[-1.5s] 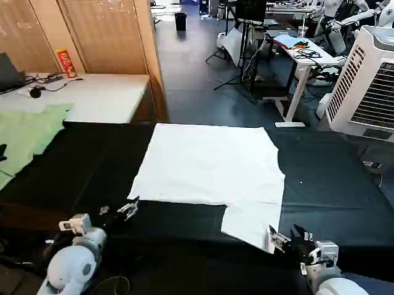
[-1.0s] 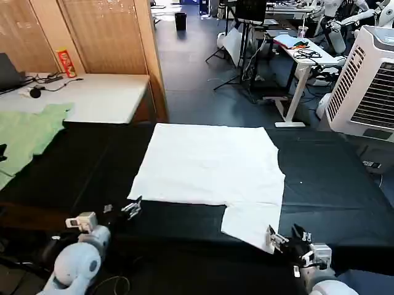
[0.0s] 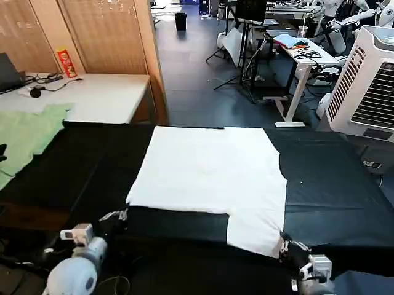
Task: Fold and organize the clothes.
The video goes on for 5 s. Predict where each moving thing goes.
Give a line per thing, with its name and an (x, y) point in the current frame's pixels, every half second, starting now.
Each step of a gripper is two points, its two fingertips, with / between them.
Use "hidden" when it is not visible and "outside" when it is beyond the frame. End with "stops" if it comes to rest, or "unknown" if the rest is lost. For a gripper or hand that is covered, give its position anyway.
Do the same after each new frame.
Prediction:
white T-shirt: (215, 178) (212, 174) (209, 170) (206, 167) (206, 167) (206, 167) (206, 167) (205, 170) (204, 181) (202, 192) (199, 193)
left gripper: (127, 204)/(129, 203) (126, 195)/(128, 194) (126, 186)/(127, 185) (125, 176)/(127, 176) (121, 180)/(131, 180) (117, 184)/(135, 184) (117, 188)/(137, 188) (127, 194)/(128, 194) (120, 208)/(122, 207) (110, 224)/(118, 223) (91, 215)/(120, 215)
right gripper: (280, 232)/(283, 232) (276, 213)/(278, 213) (271, 193)/(274, 193) (267, 173)/(269, 173) (267, 183)/(274, 182) (267, 192)/(279, 190) (268, 200)/(281, 198) (275, 204)/(278, 204) (280, 217)/(283, 217) (280, 229)/(285, 228) (273, 218)/(291, 214)

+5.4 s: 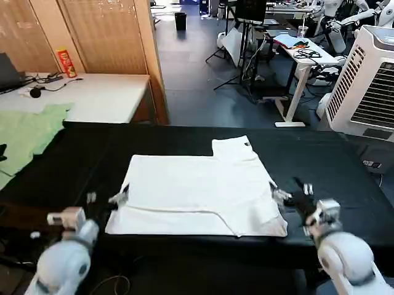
white T-shirt: (199, 193) (199, 193) (199, 193) (199, 193) (199, 192) (199, 190) (197, 192) (197, 200) (198, 203) stops
left gripper: (97, 184)/(129, 183) (113, 164)/(138, 164) (126, 148)/(145, 150) (129, 152)/(143, 153) (134, 155)/(136, 155) (130, 153)/(132, 152) (124, 155)/(126, 155) (116, 175)/(118, 174) (112, 193)/(115, 192) (107, 195)/(118, 194) (100, 186)/(125, 186)
right gripper: (270, 182)/(295, 178) (256, 162)/(275, 159) (245, 147)/(258, 144) (244, 150)/(254, 146) (248, 149)/(251, 148) (251, 146)/(254, 145) (258, 152)/(260, 152) (263, 175)/(265, 174) (266, 187)/(268, 187) (266, 186)/(275, 185) (265, 177)/(284, 174)

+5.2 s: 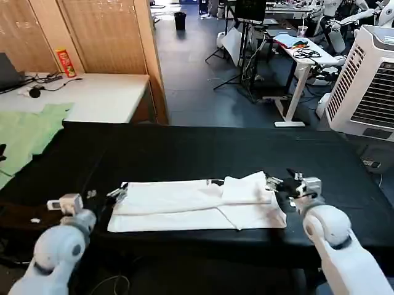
white T-shirt: (198, 205) (198, 205) (198, 205) (198, 203) (198, 203) (199, 203) (200, 203) (185, 202) (161, 199) (164, 199) (178, 199)
left gripper: (98, 183)/(128, 183) (111, 183)/(134, 183) (121, 186)/(124, 184) (123, 180)/(126, 179) (103, 179)/(127, 178) (108, 187)/(128, 186) (120, 197)/(128, 195) (111, 196)/(114, 195) (88, 189)/(91, 187) (123, 186)/(126, 184) (178, 185)/(181, 183)
right gripper: (264, 173)/(288, 169) (256, 173)/(274, 171) (260, 173)/(262, 173) (263, 175)/(265, 175) (264, 175)/(284, 174) (265, 175)/(288, 173) (264, 176)/(288, 173) (263, 176)/(288, 174) (262, 177)/(287, 175) (263, 179)/(287, 178) (264, 182)/(288, 181)

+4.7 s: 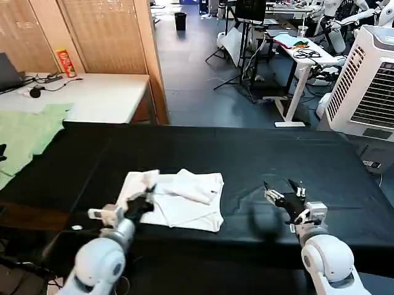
white T-shirt: (173, 199) (182, 200) (183, 200) (184, 200) (184, 200) (184, 200) (184, 200) (178, 199) (171, 198) (137, 193) (99, 180)
left gripper: (153, 186)/(156, 184) (195, 184)/(198, 183) (183, 180)/(195, 179) (168, 175)/(188, 175) (147, 178)/(175, 178) (139, 182)/(167, 180) (138, 189)/(160, 184) (135, 189)/(149, 184) (131, 186)/(137, 183) (98, 175)/(101, 174) (92, 156)/(95, 155)
right gripper: (264, 181)/(288, 179) (264, 184)/(288, 182) (244, 185)/(266, 180) (223, 186)/(244, 178) (204, 191)/(223, 180) (219, 181)/(242, 174) (229, 178)/(252, 173) (232, 178)/(255, 173) (235, 179)/(258, 174) (235, 180)/(258, 175) (233, 183)/(255, 178)

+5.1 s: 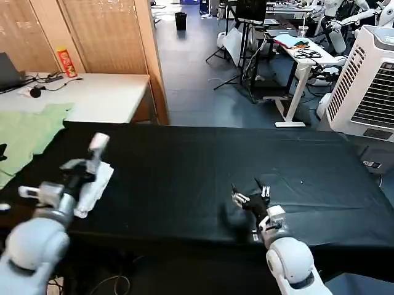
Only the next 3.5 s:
white T-shirt: (92, 178) (133, 189) (145, 194) (150, 194) (168, 195) (177, 197) (181, 198) (181, 198)
left gripper: (93, 152)/(97, 151) (167, 174)/(172, 173) (158, 171)/(186, 172) (148, 174)/(175, 175) (138, 179)/(165, 182) (119, 189)/(152, 189) (104, 215)/(139, 211) (100, 235)/(136, 233)
right gripper: (232, 183)/(255, 178) (220, 192)/(242, 187) (194, 198)/(213, 193) (183, 196)/(194, 196) (205, 199)/(210, 198) (226, 203)/(242, 193) (245, 209)/(271, 200) (261, 223)/(289, 218)

